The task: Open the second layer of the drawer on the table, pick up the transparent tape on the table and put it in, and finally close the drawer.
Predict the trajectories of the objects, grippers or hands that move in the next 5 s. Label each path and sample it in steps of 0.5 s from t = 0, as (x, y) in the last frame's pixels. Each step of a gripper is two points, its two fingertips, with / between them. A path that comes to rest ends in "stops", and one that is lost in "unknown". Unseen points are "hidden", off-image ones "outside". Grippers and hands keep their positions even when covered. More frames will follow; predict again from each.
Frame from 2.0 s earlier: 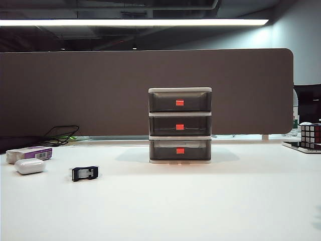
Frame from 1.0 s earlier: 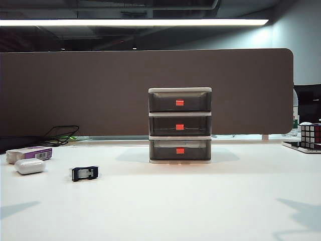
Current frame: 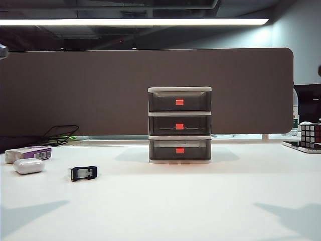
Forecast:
robot's left gripper: (2, 53)/(3, 50) (46, 73)/(48, 71) (123, 93)/(131, 89) (151, 101)/(169, 91) (171, 100)/(193, 88) (176, 126)/(198, 122) (170, 123)/(192, 120) (172, 123)/(193, 120) (175, 126)/(195, 122) (173, 127)/(189, 124) (168, 125)/(184, 122)
robot's right gripper: outside (317, 33)/(317, 33) (311, 33)/(311, 33) (257, 59)/(257, 59) (224, 65)/(224, 65) (218, 71)/(218, 71) (211, 90)/(211, 90) (203, 80)/(203, 80) stops

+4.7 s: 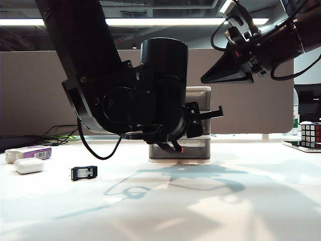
robot's left gripper: (170, 127)/(186, 124) (171, 125)/(186, 122) (173, 126)/(184, 123) (176, 128)/(184, 126) (177, 126)/(185, 125) (180, 125)/(182, 125) (179, 126)/(182, 126) (184, 127)/(187, 126) (177, 128)/(180, 128) (183, 136)/(186, 135) (179, 139)/(195, 135)
robot's right gripper: (201, 79)/(201, 79) (201, 80)/(201, 80) (201, 80)/(201, 80) (201, 80)/(201, 80) (201, 80)/(201, 80) (201, 83)/(201, 83) (197, 96)/(197, 96) (193, 99)/(193, 99) (187, 98)/(187, 98) stops

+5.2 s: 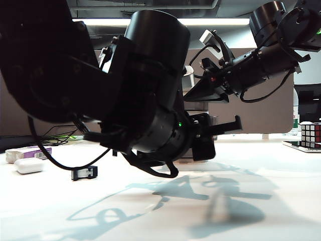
transparent tape in black dispenser: (84, 173) (84, 173) (84, 173) (84, 173) (84, 173) (84, 173) (84, 174) (80, 173) (95, 119) (144, 87) (168, 109)
robot's left gripper: (181, 149)/(201, 146) (144, 134)/(174, 133) (67, 135)/(87, 144) (47, 133)/(61, 146) (64, 159)/(87, 168) (81, 167)/(104, 176) (82, 170)/(102, 178) (87, 173)/(99, 176) (90, 113)/(102, 114) (153, 86)/(164, 85) (172, 102)/(185, 103)
robot's right gripper: (185, 98)/(185, 98) (185, 100)/(185, 100) (184, 102)/(184, 102) (180, 102)/(180, 102) (180, 104)/(180, 104) stops

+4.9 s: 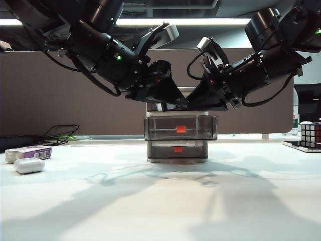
transparent tape in black dispenser: (169, 105) (167, 125) (167, 132) (167, 132) (167, 131) (167, 130) (165, 128) stops
robot's left gripper: (172, 102)/(185, 102) (165, 102)/(186, 105) (159, 84)/(161, 84) (165, 128)/(167, 128) (175, 126)/(176, 126) (174, 127)/(176, 127) (170, 123)/(172, 123) (168, 119)/(169, 119) (113, 51)/(115, 51) (23, 35)/(25, 34) outside
robot's right gripper: (180, 106)/(180, 106) (180, 106)/(180, 106) (179, 99)/(179, 99) (176, 58)/(176, 58) (171, 81)/(171, 81) (171, 85)/(171, 85) (171, 86)/(171, 86) (171, 86)/(171, 86) (188, 46)/(188, 46) (233, 35)/(233, 35) (289, 70)/(289, 70)

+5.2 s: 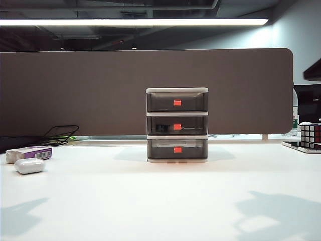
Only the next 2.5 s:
robot's right gripper: (309, 72)/(309, 72) outside outside outside stops

